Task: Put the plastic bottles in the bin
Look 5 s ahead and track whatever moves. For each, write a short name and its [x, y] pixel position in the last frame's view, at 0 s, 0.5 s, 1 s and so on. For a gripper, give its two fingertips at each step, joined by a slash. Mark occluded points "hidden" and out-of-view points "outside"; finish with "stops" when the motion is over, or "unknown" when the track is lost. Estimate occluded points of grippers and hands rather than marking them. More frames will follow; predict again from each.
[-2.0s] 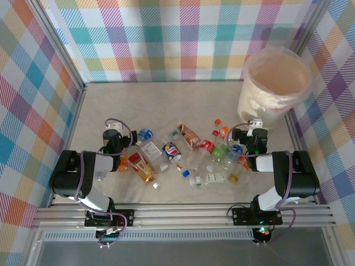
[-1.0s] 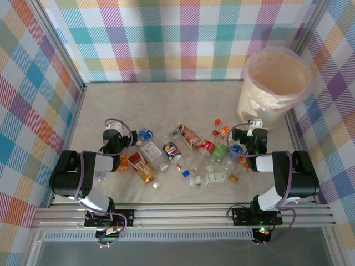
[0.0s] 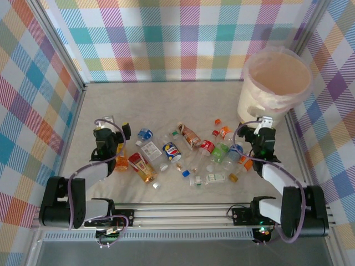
white bin with plastic liner: [273, 88] [273, 88] [273, 88] [271, 87] [260, 83] [242, 78] [225, 76] [218, 75] stops
robot's left gripper: [104, 127]/[123, 124] [100, 128]/[120, 124] [100, 128]/[120, 124] [100, 128]/[121, 124] [102, 130]/[122, 127] [103, 130]/[123, 127] [103, 130]/[123, 127] [102, 129]/[122, 126] [88, 135]/[108, 126] [83, 141]/[102, 129] [89, 138]/[107, 127]
robot's right gripper: [245, 123]/[264, 126] [277, 125]/[294, 139] [298, 126]/[305, 140] [300, 111]/[304, 124] [284, 95]/[290, 107] [265, 89]/[272, 98] [246, 88]/[254, 96] [237, 94]/[246, 101] [252, 84]/[264, 92] [257, 95]/[269, 106] [246, 73]/[262, 87]

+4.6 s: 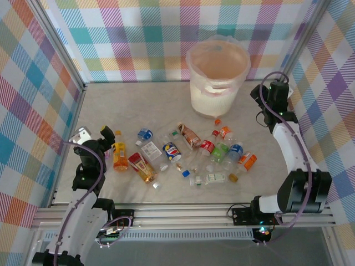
white bin with plastic liner: [217, 75] [217, 75] [217, 75] [213, 75] [209, 75] [203, 79] [204, 81] stops
clear bottle with pale purple label: [104, 164] [104, 164] [104, 164] [104, 164] [104, 164] [104, 164] [104, 164] [104, 164] [104, 164] [101, 153] [97, 142]
robot's left gripper: [84, 140]/[103, 128] [89, 137]/[107, 126] [90, 138]/[108, 127] [90, 140]/[108, 128] [88, 141]/[106, 128] [88, 141]/[105, 128] [89, 145]/[107, 133] [90, 160]/[107, 148] [93, 166]/[108, 152] [95, 168]/[106, 155] [93, 162]/[99, 155]
robot's right gripper: [258, 91]/[271, 103] [242, 71]/[259, 85] [232, 73]/[247, 83] [226, 73]/[238, 80] [221, 76]/[231, 81] [217, 80]/[227, 84] [214, 83]/[227, 88] [214, 76]/[233, 82] [219, 73]/[240, 78] [220, 76]/[241, 81] [222, 83]/[243, 88]

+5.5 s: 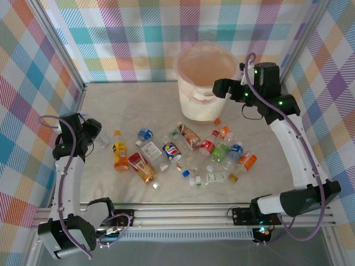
clear bottle with pale purple label: [94, 131] [129, 96] [152, 75] [158, 73] [168, 68] [191, 57] [201, 57] [201, 67] [199, 73] hidden hidden
robot's left gripper: [91, 132]/[96, 125] [129, 88]/[134, 82] [157, 76]/[162, 71] [161, 76]/[165, 70] [158, 78]/[168, 63] [127, 87]/[140, 74] [113, 103]/[129, 89] [112, 110]/[128, 96] [113, 120]/[129, 106] [109, 139]/[127, 126] [105, 159]/[122, 146]
robot's right gripper: [215, 86]/[234, 89] [189, 93]/[202, 92] [165, 95]/[176, 92] [160, 92]/[167, 89] [166, 88]/[172, 86] [194, 65]/[203, 64] [198, 72]/[207, 71] [201, 84]/[209, 82] [198, 92]/[212, 87] [197, 87]/[213, 82] [197, 67]/[217, 61]

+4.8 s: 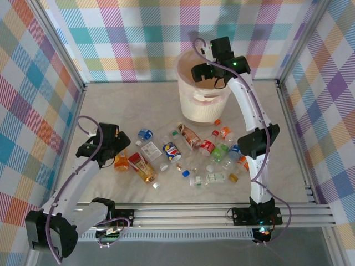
orange juice bottle with yellow cap: [120, 152] [120, 152] [120, 152] [116, 152] [119, 123] [121, 94] [152, 75] [184, 57] [201, 60] hidden hidden
robot's left gripper: [106, 153]/[123, 140] [107, 162]/[123, 149] [110, 162]/[124, 150] [111, 161]/[120, 152] [108, 151]/[114, 144] [121, 101]/[127, 96] [166, 47]/[173, 44] [189, 54]/[195, 54] [199, 66]/[207, 69] [198, 69]/[210, 74] [198, 67]/[212, 74]
robot's right gripper: [197, 74]/[216, 67] [199, 62]/[221, 58] [201, 69]/[222, 66] [202, 69]/[223, 67] [202, 69]/[224, 67] [208, 77]/[230, 77] [225, 96]/[248, 100] [240, 121]/[263, 128] [254, 134]/[275, 146] [254, 147]/[273, 160] [248, 155]/[265, 169]

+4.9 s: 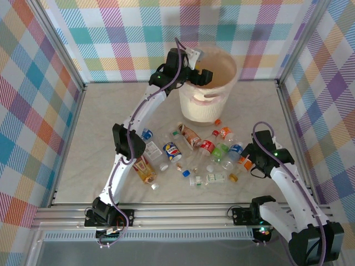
orange-label bottle with gold cap: [243, 166] [243, 166] [243, 166] [246, 162] [248, 159] [250, 156] [239, 116] [229, 76] [216, 50] [204, 52] [200, 63]
robot's left gripper: [199, 68]/[212, 74] [189, 47]/[207, 55] [168, 61]/[189, 65] [131, 81]/[155, 81] [110, 100]/[134, 93] [106, 107]/[129, 100] [109, 121]/[132, 114] [115, 133]/[136, 125] [118, 135]/[138, 128] stops
robot's right gripper: [249, 154]/[267, 167] [243, 156]/[257, 168] [244, 158]/[255, 168] [244, 160]/[255, 171] [244, 161]/[252, 170] [251, 149]/[260, 157] [251, 108]/[263, 113] [228, 62]/[241, 63] [209, 39]/[222, 38] [199, 48]/[211, 46] [195, 60]/[205, 56]

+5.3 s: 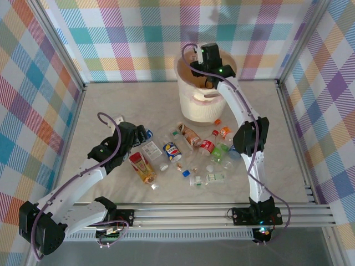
orange-label bottle with gold cap: [199, 68] [201, 73] [201, 81] stops
tea bottle with red and gold label: [144, 170] [144, 170] [144, 170] [144, 170] [144, 170] [144, 170] [143, 170] [141, 172] [140, 173] [137, 172] [132, 152]
robot's left gripper: [119, 137]/[139, 129] [118, 137]/[138, 130] [118, 139]/[138, 131] [116, 139]/[136, 131] [116, 140]/[136, 131] [118, 154]/[136, 143] [125, 174]/[141, 162] [132, 175]/[148, 165] [132, 178]/[146, 169] [130, 175]/[140, 168] [124, 154]/[136, 147]
robot's right gripper: [195, 65]/[205, 62] [197, 73]/[207, 70] [195, 81]/[209, 77] [194, 74]/[212, 70] [204, 48]/[226, 47] [218, 76]/[241, 77] [219, 77]/[241, 78] [216, 78]/[238, 80] [215, 80]/[236, 82] [214, 80]/[235, 82] [210, 81]/[230, 82]

